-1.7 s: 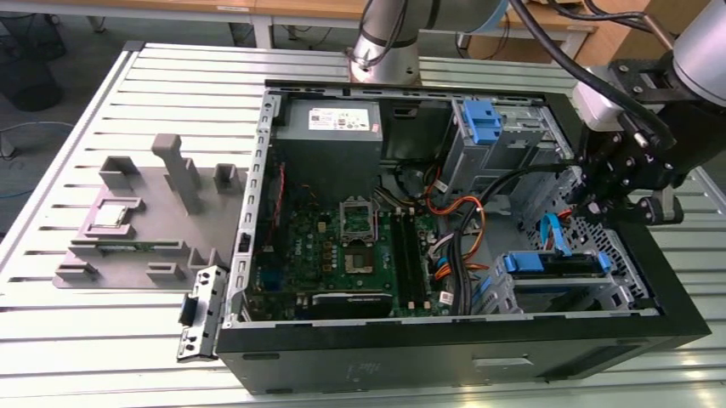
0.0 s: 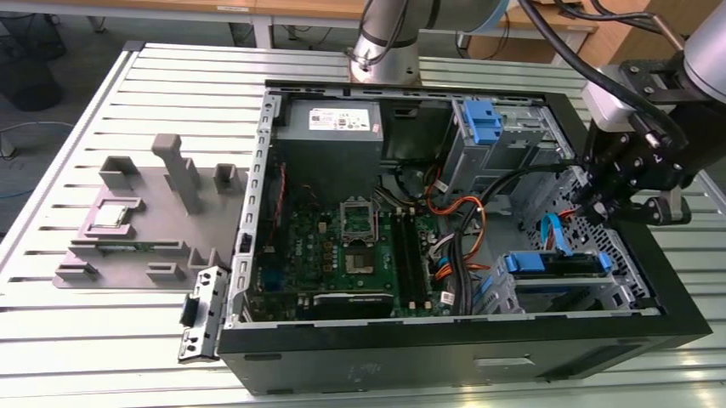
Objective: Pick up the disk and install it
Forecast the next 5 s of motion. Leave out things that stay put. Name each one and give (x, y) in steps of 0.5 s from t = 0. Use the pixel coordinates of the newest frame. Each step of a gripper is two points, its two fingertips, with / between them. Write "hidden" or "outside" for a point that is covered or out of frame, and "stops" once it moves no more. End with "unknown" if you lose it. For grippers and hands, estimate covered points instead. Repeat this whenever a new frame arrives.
black robot gripper: (574, 202)/(579, 214) (575, 203)/(579, 215) (576, 205)/(581, 219) (577, 208)/(582, 221) (577, 209)/(583, 222) (580, 210)/(585, 223) (583, 211)/(589, 224) (583, 214)/(590, 227) stops

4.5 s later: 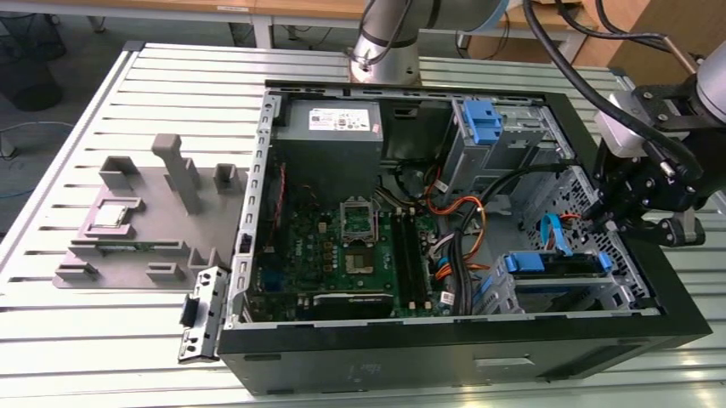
black SATA power connector with colored wires: (583, 220) (581, 221) (580, 221) (580, 222) (580, 222) (580, 222) (578, 227) (579, 232) (580, 237) (580, 240) (580, 244)
black robot gripper: (582, 216)/(589, 229) (579, 217)/(585, 230) (577, 218)/(583, 230) (577, 218)/(583, 231) (577, 219)/(583, 231) (577, 219)/(583, 231) (575, 223)/(580, 235) (576, 228)/(581, 240) (578, 233)/(583, 246) (578, 238)/(584, 251) (577, 243)/(583, 254)

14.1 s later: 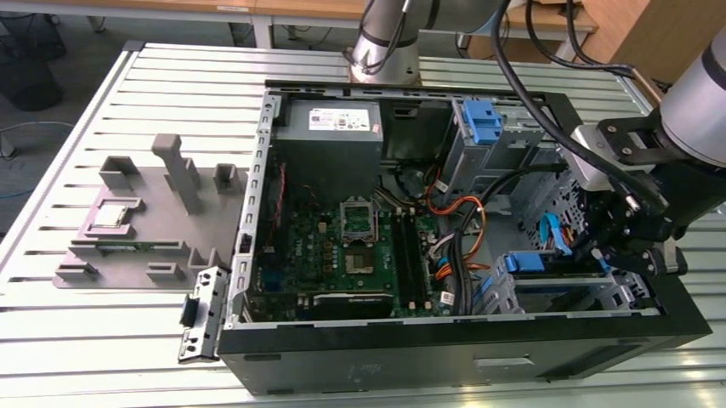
black robot gripper: (573, 246)/(579, 257) (574, 244)/(580, 256) (575, 241)/(582, 255) (577, 239)/(584, 253) (578, 237)/(586, 252) (578, 235)/(586, 251) (576, 233)/(584, 249) (575, 232)/(583, 247) stops

